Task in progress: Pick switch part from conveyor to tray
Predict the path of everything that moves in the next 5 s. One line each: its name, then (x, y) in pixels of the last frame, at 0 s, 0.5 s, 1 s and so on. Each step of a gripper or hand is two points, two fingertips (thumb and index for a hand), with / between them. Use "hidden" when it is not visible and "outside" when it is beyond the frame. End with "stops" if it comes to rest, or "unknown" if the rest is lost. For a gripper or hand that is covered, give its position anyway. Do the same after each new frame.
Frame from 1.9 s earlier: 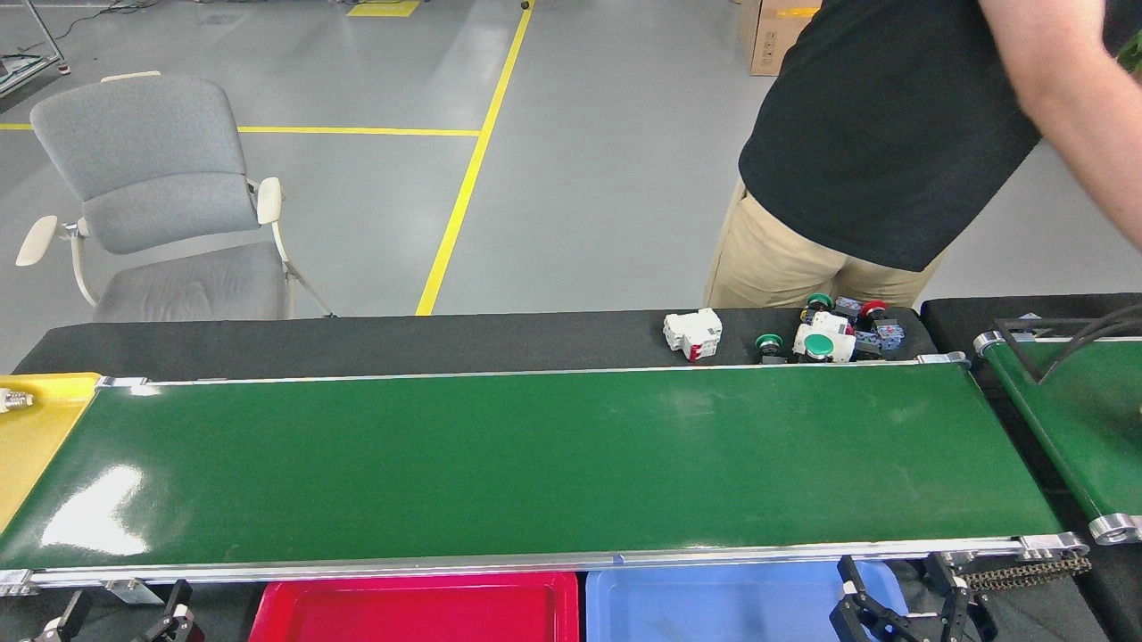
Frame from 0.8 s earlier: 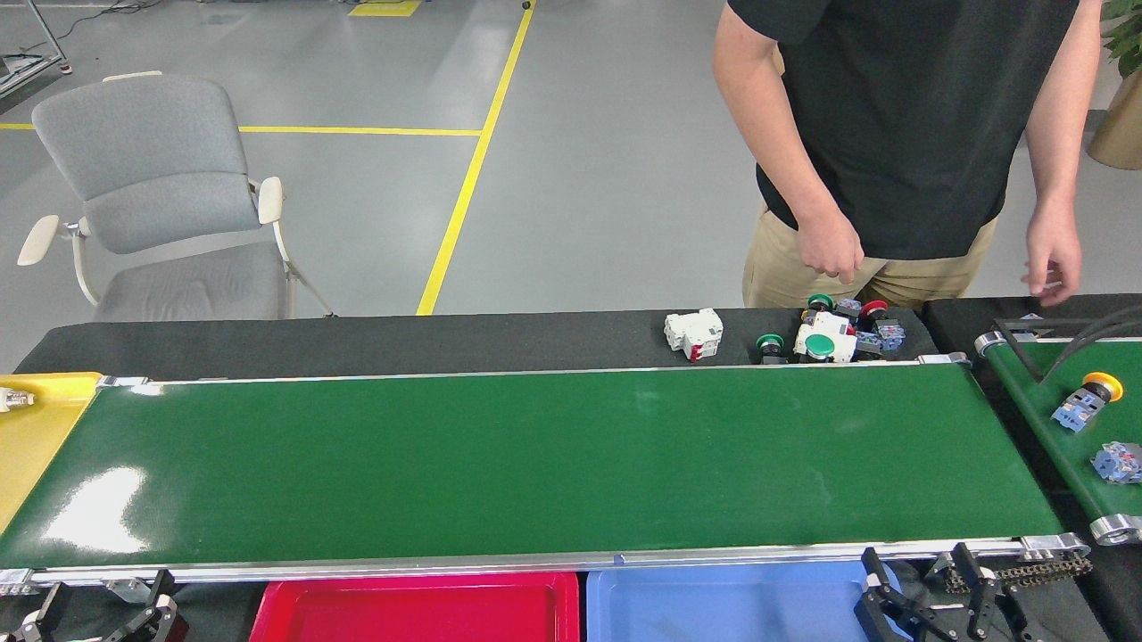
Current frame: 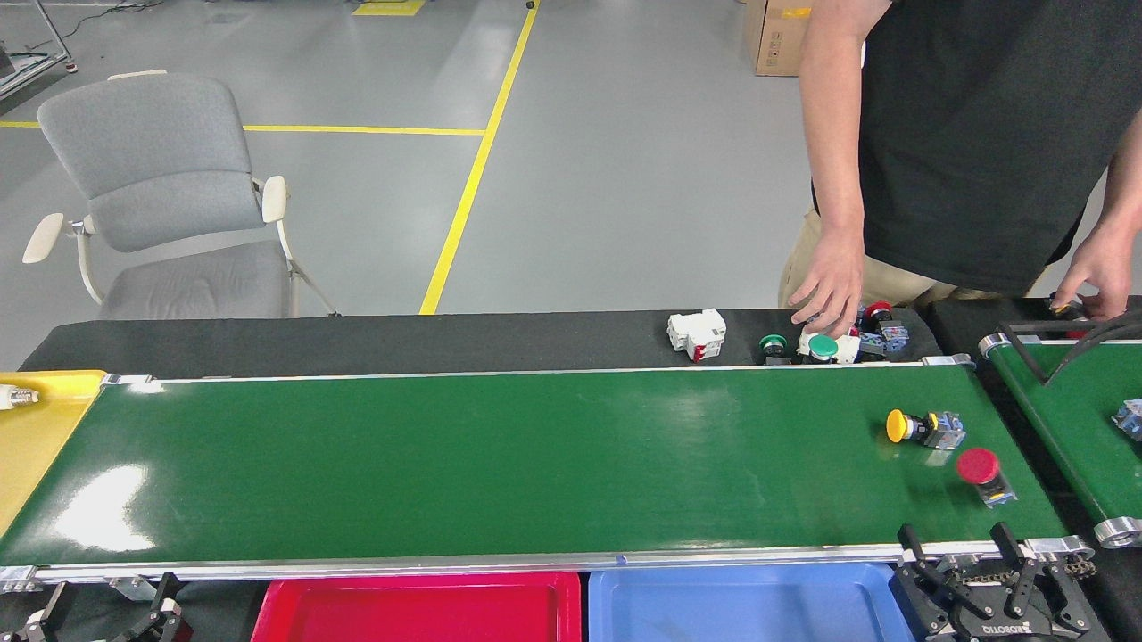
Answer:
yellow push-button switch: (924, 428) (891, 430) (852, 432) (810, 432) (769, 432) (730, 433) (681, 432) (642, 433) (602, 433) (561, 433) (525, 437)
red push-button switch: (985, 476) (920, 492) (877, 499) (813, 492) (788, 491) (524, 617) hidden hidden hidden hidden hidden
green push-button switch: (1135, 424) (1101, 436) (982, 454) (943, 458) (901, 457) (862, 458) (811, 457) (772, 457) (731, 457) (702, 459) (613, 541)
red push-button switch: hidden (1132, 401) (1079, 401) (982, 403) (905, 380) (871, 382) (823, 380) (788, 380) (750, 380) (710, 380) (666, 380)
red push-button switch: (1071, 316) (1114, 263) (1127, 399) (1080, 403) (1009, 408) (950, 392) (900, 389) (865, 390) (827, 390) (787, 389) (741, 389)
red push-button switch: hidden hidden hidden hidden hidden (1138, 403) (1097, 407) (1016, 428) (939, 441) (883, 441) (834, 439)
white circuit breaker: (828, 337) (838, 337) (926, 278) hidden hidden hidden hidden hidden (1100, 416) (1042, 415) (963, 431)
white circuit breaker: (696, 333) (699, 333) (699, 333) (699, 333) (696, 333) (699, 333) (687, 333) (687, 333) (685, 333) (681, 331) (671, 329)
green push-button switch: (835, 307) (835, 310) (825, 317) (824, 317) (821, 316) (823, 317) (814, 321) hidden hidden hidden (1099, 421)
red push-button switch: (860, 341) (862, 341) (862, 341) (862, 341) (858, 339) (860, 339) (851, 337) hidden hidden hidden (1119, 396)
green push-button switch: (849, 312) (855, 314) (855, 314) (855, 314) (851, 312) (853, 314) (853, 323) (857, 335) (857, 342) (851, 340) (841, 336)
green push-button switch: (773, 348) (776, 350) (776, 350) (776, 349) (773, 348) (774, 349) (762, 346) (762, 346) (760, 345) (756, 344) (747, 342)
green push-button switch: (823, 350) (826, 351) (826, 351) (826, 351) (823, 350) (824, 350) (812, 348) (812, 348) (809, 347) (804, 345) (794, 343)
human hand on the left: (853, 321)/(837, 335) (858, 315)/(840, 337) (925, 247)/(896, 272) (1040, 232)/(1036, 261) (900, 260)/(884, 279) (878, 299)/(828, 328) (856, 321)/(837, 338) (1035, 304)/(1024, 323) (1139, 290)/(1128, 318) (964, 272)/(949, 295) (755, 290)/(714, 306)
human hand on the right: (1056, 303)/(1085, 316) (1117, 243)/(1122, 269) outside outside outside (912, 282)/(933, 328) (871, 301)/(885, 339) outside outside (1037, 251)/(1042, 262) (906, 299)/(931, 314)
robot's left gripper: (75, 591)/(170, 583) (85, 589)/(179, 584) (84, 592)/(177, 588) (82, 592)/(174, 587) (81, 593)/(174, 588) (81, 594)/(173, 589) (75, 607)/(168, 601) (280, 513)/(359, 530) (476, 450)/(547, 473) (489, 433)/(557, 449) (481, 431)/(548, 445)
robot's right gripper: (998, 525)/(910, 527) (1000, 498)/(917, 494) (929, 498)/(854, 504) (831, 472)/(797, 479) (794, 464)/(792, 464) (536, 572)/outside (754, 524)/(698, 559) (927, 527)/(852, 525) (760, 458)/(693, 462) (721, 460)/(712, 461) (621, 534)/(611, 541)

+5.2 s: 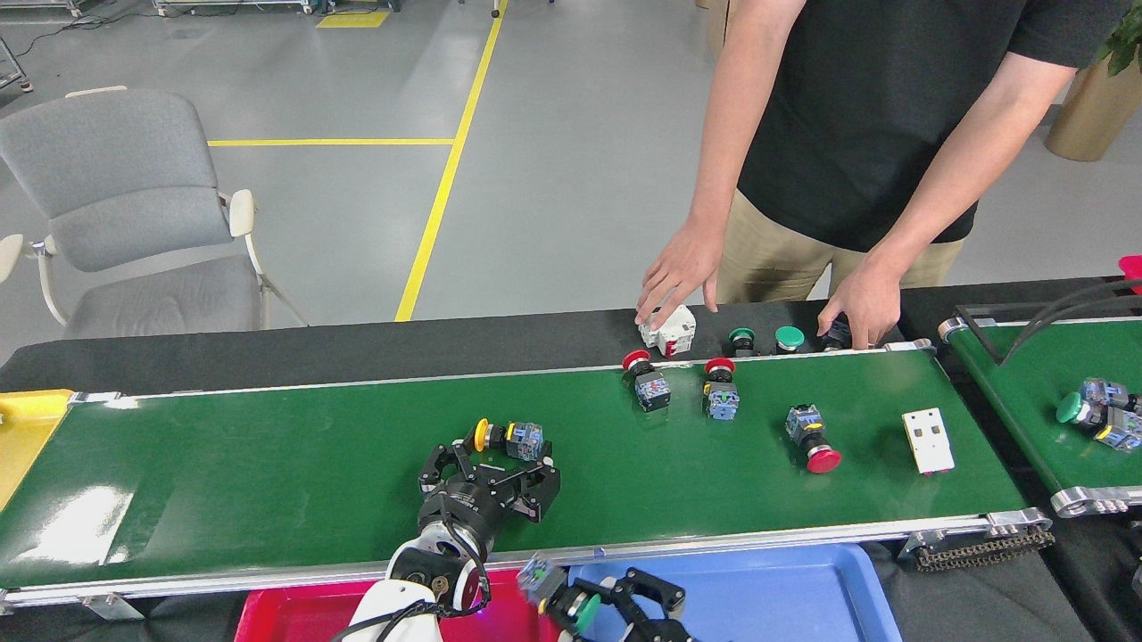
yellow push-button switch: (510, 439) (483, 461) (475, 603) (487, 631) (494, 635) (483, 636) (469, 640) (462, 640) (466, 640) (493, 634) (506, 636)
red push-button switch: (646, 380) (611, 383) (591, 385) (570, 387) (530, 387) (476, 390) (416, 397) (370, 403) (358, 422) (450, 571) (428, 623)
red push-button switch: (719, 389) (685, 392) (666, 396) (645, 399) (603, 399) (549, 401) (489, 405) (443, 410) (417, 414) (433, 422) (409, 421)
red push-button switch: (812, 439) (776, 443) (755, 450) (729, 457) (685, 455) (627, 454) (566, 455) (517, 460) (485, 463) (482, 459) (454, 458)
white circuit breaker: (928, 440) (850, 453) (830, 463) (806, 473) (759, 468) (722, 481) (715, 526) (759, 616) (769, 621) (791, 630) (810, 633)
white circuit breaker: (666, 328) (939, 237) hidden hidden hidden (1105, 416) (1032, 401) (946, 404) (926, 418) (942, 443) (918, 451)
green push-button switch: (1099, 421) (1048, 427) (1007, 490) (984, 505) (936, 499) (874, 493) (808, 483) (758, 482) (726, 488) (723, 501) (697, 501)
red push-button switch: (1119, 396) (1071, 406) (1015, 427) (984, 437) (934, 437) (874, 431) (808, 422) (760, 421) (730, 427) (733, 437) (704, 442)
red push-button switch: hidden (1134, 366) (1120, 381) (1104, 398) (1063, 398) (968, 389) (874, 362) (828, 360) (804, 365) (817, 380) (796, 385)
green push-button switch: (835, 333) (1119, 239) hidden hidden hidden hidden (1102, 401) (1035, 395) (986, 409) (1003, 451) (979, 463)
green push-button switch: (742, 341) (743, 341) (760, 346) (782, 351) (783, 344) (833, 300) hidden hidden (1137, 353) hidden (1137, 460)
green push-button switch: (789, 342) (789, 343) (808, 346) (830, 353) (837, 342) (933, 271) hidden hidden hidden hidden (1133, 407)
human hand on the left: (712, 309)/(653, 328) (953, 207)/(923, 260) outside (796, 314)/(762, 327) (799, 342)/(767, 353) (922, 265)/(895, 283) (1026, 241)/(1004, 266) (796, 287)/(783, 298) (806, 292)/(790, 301) (858, 307)/(840, 317) (873, 312)/(856, 322)
human hand on the right: (821, 330)/(860, 348) (1101, 218)/(1126, 235) outside (983, 283)/(985, 309) (828, 341)/(846, 354) (935, 248)/(946, 280) outside (1012, 282)/(1037, 283) (1021, 291)/(1052, 298) (1086, 316)/(1117, 325) (1105, 326)/(1134, 333)
robot's left gripper: (481, 433)/(547, 447) (489, 445)/(498, 447) (468, 579)/(528, 637) (195, 542)/(285, 540) (264, 480)/(344, 487) (387, 417)/(455, 424) (370, 421)/(437, 423) (352, 393)/(392, 391) (355, 413)/(363, 413) (426, 549)/(477, 599) (331, 538)/(405, 564)
robot's right gripper: (598, 570)/(544, 640) (681, 557)/(624, 611) (956, 580)/(876, 580) (924, 528)/(845, 536) (798, 461)/(731, 483) (715, 457)/(709, 459) (740, 534)/(704, 571) (834, 535)/(767, 559) (812, 532)/(740, 554) (796, 497)/(729, 528) (704, 499)/(698, 502)

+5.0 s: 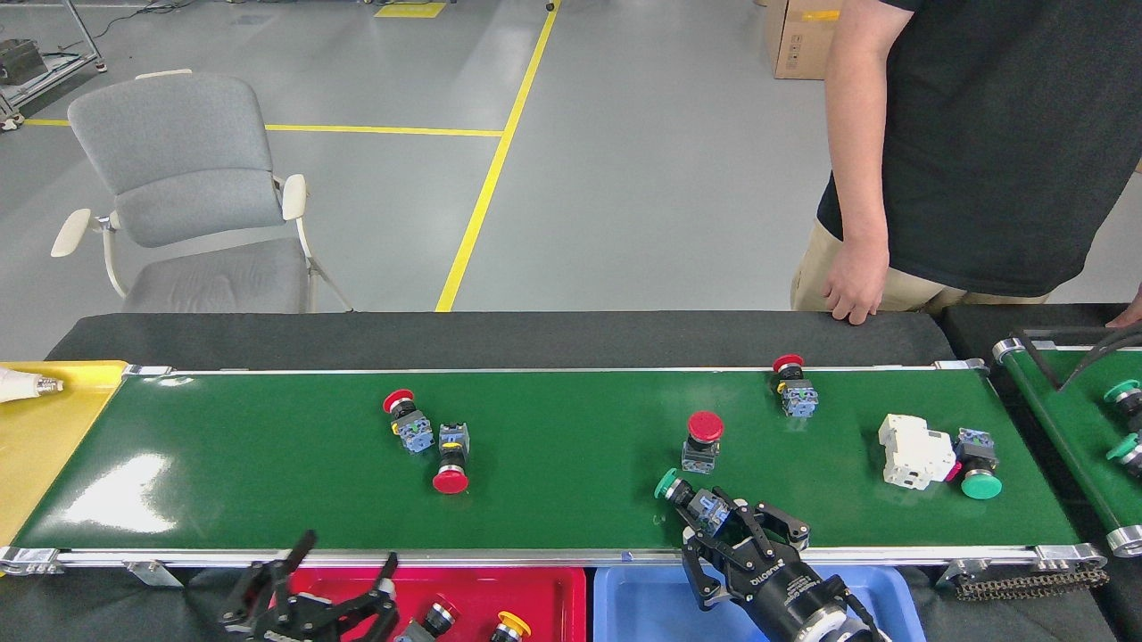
yellow push-button switch: (507, 637) (502, 637) (470, 638) (464, 640) (482, 636) (496, 634) (504, 630) (487, 634) (461, 640) (465, 640) (490, 635)
red push-button switch: (425, 626) (421, 626) (405, 635) (400, 637) (421, 636) (440, 637) (446, 634) (431, 637) (407, 640) (411, 640) (434, 638)
red push-button switch: (407, 421) (365, 423) (287, 438) (238, 447) (231, 432) (218, 421) (202, 413) (132, 430) (33, 469) (4, 469) (7, 472)
red push-button switch: (451, 458) (406, 459) (330, 476) (290, 481) (351, 524) (417, 590) (436, 596) (415, 606) (386, 620) (390, 618) (415, 608)
white circuit breaker: (812, 633) (806, 633) (785, 626) (773, 624) (795, 630) (813, 637) (820, 638) (805, 635) (773, 623) (779, 625) (804, 635)
white circuit breaker: (915, 451) (870, 449) (793, 439) (748, 439) (732, 437) (710, 431) (679, 427) (666, 470) (677, 606) (683, 625) (707, 633)
green push-button switch: (694, 501) (569, 564) hidden hidden hidden hidden hidden hidden hidden hidden hidden
red push-button switch: (701, 442) (654, 441) (579, 442) (532, 446) (514, 444) (491, 443) (466, 439) (399, 446) (318, 466) (307, 477) (391, 609)
red push-button switch: (794, 385) (751, 383) (679, 380) (634, 380) (624, 383) (608, 385) (585, 385) (524, 388) (446, 396) (412, 399) (416, 392)
green push-button switch: (976, 464) (929, 460) (851, 446) (803, 444) (789, 437) (769, 420) (745, 414) (685, 411) (607, 410) (575, 414) (573, 415)
green push-button switch: (1137, 460) (1067, 473) (939, 483) (889, 482) (874, 498) (851, 510) (823, 515) (754, 507) (676, 500) (635, 505) (628, 510)
green push-button switch: (1133, 407) (1085, 410) (976, 414) (944, 437) (936, 456) (920, 470) (894, 477) (827, 466) (746, 453) (710, 459) (706, 469)
human hand on the left: (874, 312)/(856, 323) (866, 312)/(848, 321) (827, 300)/(811, 310) (814, 296)/(797, 307) (849, 305)/(832, 316) (875, 313)/(858, 323) (889, 318)/(871, 329) (861, 310)/(843, 321) (809, 294)/(793, 305) (817, 297)/(799, 309) (860, 309)/(842, 320)
human hand on the right: (1106, 326)/(1135, 333) (1096, 322)/(1126, 331) (1046, 300)/(1082, 309) (1031, 295)/(1068, 303) (1074, 311)/(1105, 319) (1108, 326)/(1134, 333) outside (1083, 316)/(1117, 326) (1025, 291)/(1064, 300) (1034, 295)/(1073, 304) (1089, 318)/(1122, 327)
robot's left gripper: (306, 540)/(383, 560) (295, 493)/(373, 507) (287, 484)/(355, 490) (301, 492)/(306, 492) (359, 599)/outside (215, 579)/(297, 591) (242, 549)/(321, 562) (331, 474)/(401, 491) (302, 477)/(369, 483) (319, 476)/(324, 476) (396, 592)/(459, 640)
robot's right gripper: (700, 500)/(696, 503) (580, 557)/(530, 630) (714, 536)/(650, 573) (835, 530)/(756, 538) (794, 483)/(716, 482) (760, 435)/(687, 436) (687, 422)/(661, 425) (651, 444)/(650, 445) (730, 578)/(664, 630) (801, 570)/(721, 586) (803, 522)/(724, 538)

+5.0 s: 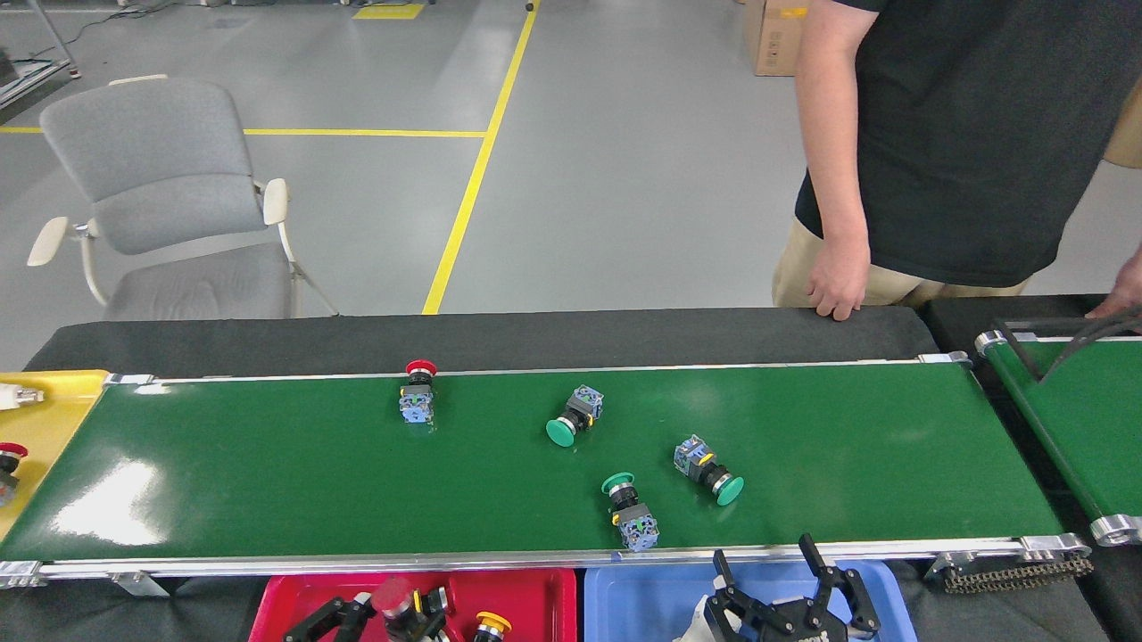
yellow push-button switch: (489, 635) (499, 633) (498, 632) (482, 634) (455, 638) (425, 640) (442, 638) (472, 634) (482, 633) (479, 634) (454, 637)
red push-button switch: (434, 638) (442, 637) (440, 637) (427, 637) (414, 638) hidden hidden (418, 637) (428, 637) (424, 637) (407, 640)
red push-button switch: (5, 473) (25, 459) (24, 459) (14, 465) hidden hidden hidden hidden (5, 472) (5, 471) hidden
red push-button switch: (414, 608) (427, 602) (425, 601) (409, 607) (383, 618) (356, 632) (373, 623) (408, 611) (425, 608) (419, 610) (393, 620)
white circuit breaker: (803, 635) (813, 638) (812, 637) (795, 631) (769, 619) (751, 609) (764, 616) (791, 629) (801, 633) (797, 632) (774, 624)
white circuit breaker: (707, 633) (715, 635) (713, 635) (700, 629) (679, 618) (652, 617) (670, 619) (700, 627) (710, 630) (706, 628) (683, 623)
red push-button switch: (396, 608) (325, 615) (307, 617) (292, 625) (277, 633) hidden (259, 638) (291, 627) (298, 624) (293, 626) (277, 635)
red push-button switch: (418, 392) (397, 388) (359, 387) (299, 397) (225, 418) (152, 444) (245, 488) (269, 621) (204, 612) (200, 624) hidden
green push-button switch: (575, 416) (551, 414) (510, 414) (451, 419) (379, 432) (303, 453) (296, 446) (292, 428) (271, 423) (227, 427) (146, 451)
green push-button switch: (630, 510) (597, 511) (549, 510) (488, 513) (416, 525) (340, 546) (324, 552) (337, 590) hidden hidden hidden
green push-button switch: (708, 469) (679, 472) (640, 468) (573, 520) (488, 622) (482, 627) (503, 625) (533, 623) (542, 624) (538, 625) (515, 627)
human hand on the left: (858, 309)/(840, 319) (880, 314)/(863, 325) (878, 314)/(860, 324) (850, 307)/(833, 317) (805, 296)/(788, 307) (760, 286)/(744, 299) (792, 292)/(775, 302) (845, 304)/(827, 315) (862, 309)/(844, 319) (856, 307)/(839, 318) (818, 297)/(802, 309)
human hand on the right: (1087, 317)/(1121, 326) (1115, 329)/(1137, 335) (1112, 328)/(1136, 334) (1076, 312)/(1110, 321) (1016, 289)/(1056, 298) (961, 271)/(1002, 280) (1002, 284)/(1044, 293) (1070, 309)/(1109, 319) (1092, 317)/(1124, 326) (1083, 314)/(1117, 323) (1034, 295)/(1076, 305)
robot's left gripper: (390, 590)/(453, 638) (186, 576)/(271, 592) (268, 444)/(344, 455) (248, 435)/(318, 436) (202, 422)/(263, 414) (151, 451)/(160, 449) (286, 513)/(323, 524) (349, 593)/(419, 626) (291, 590)/(365, 617) (203, 513)/(285, 517) (73, 521)/(159, 515)
robot's right gripper: (804, 529)/(725, 544) (748, 470)/(678, 493) (638, 453)/(632, 456) (576, 501)/(565, 510) (486, 582)/outside (686, 469)/(622, 504) (819, 461)/(749, 478) (872, 531)/(794, 543) (892, 541)/(812, 551) (890, 541)/(810, 551) (825, 518)/(749, 537)

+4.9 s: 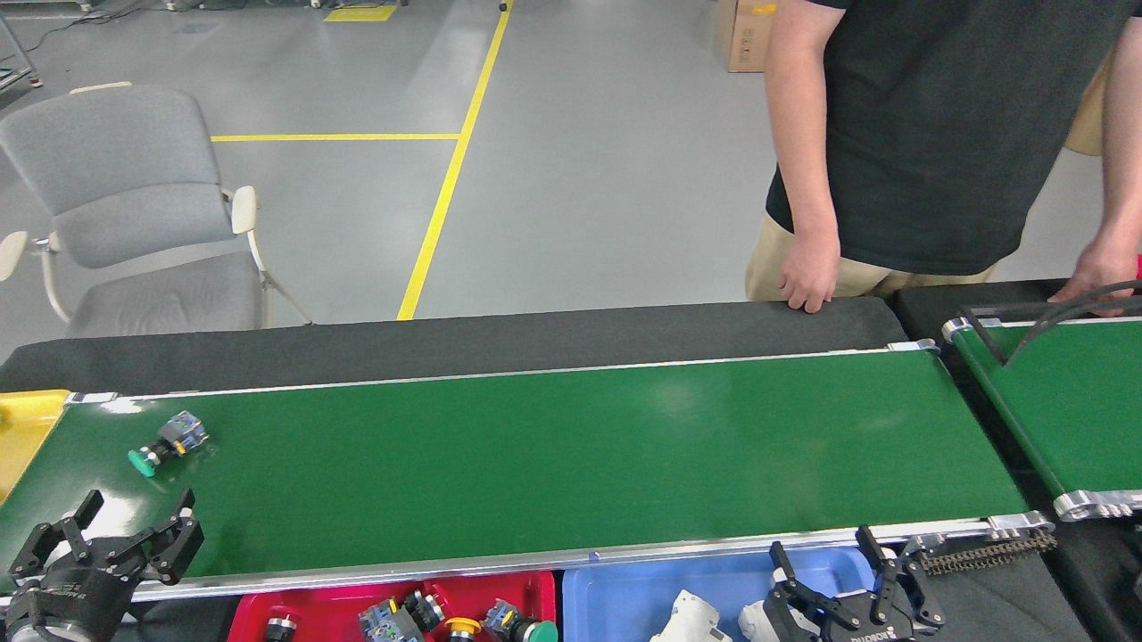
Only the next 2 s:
yellow push-button switch: (460, 637) (433, 640) (455, 638) stops
red push-button switch: (400, 617) (371, 631) (392, 623) stops
white circuit breaker: (780, 626) (754, 616) (771, 624) stops
white circuit breaker: (689, 624) (663, 621) (681, 624) stops
green push-button switch: (168, 442) (76, 478) (68, 462) (42, 456) (12, 460)
green push-button switch: (521, 626) (494, 631) (514, 628) stops
human hand on the left: (830, 300)/(814, 312) (781, 289)/(764, 300) (810, 294)/(793, 307) (834, 267)/(818, 280) (821, 159)/(812, 180)
human hand on the right: (1049, 300)/(1090, 310) (986, 279)/(1029, 288) (1023, 290)/(1065, 299) (966, 239)/(988, 254) (685, 59)/(674, 105)
robot's left gripper: (99, 505)/(184, 503) (72, 535)/(158, 538) outside outside/(172, 640) (76, 640)/(172, 632)
robot's right gripper: (854, 526)/(776, 541) (815, 515)/(739, 537) (816, 515)/(741, 537) (839, 526)/(762, 543) (858, 526)/(780, 540)

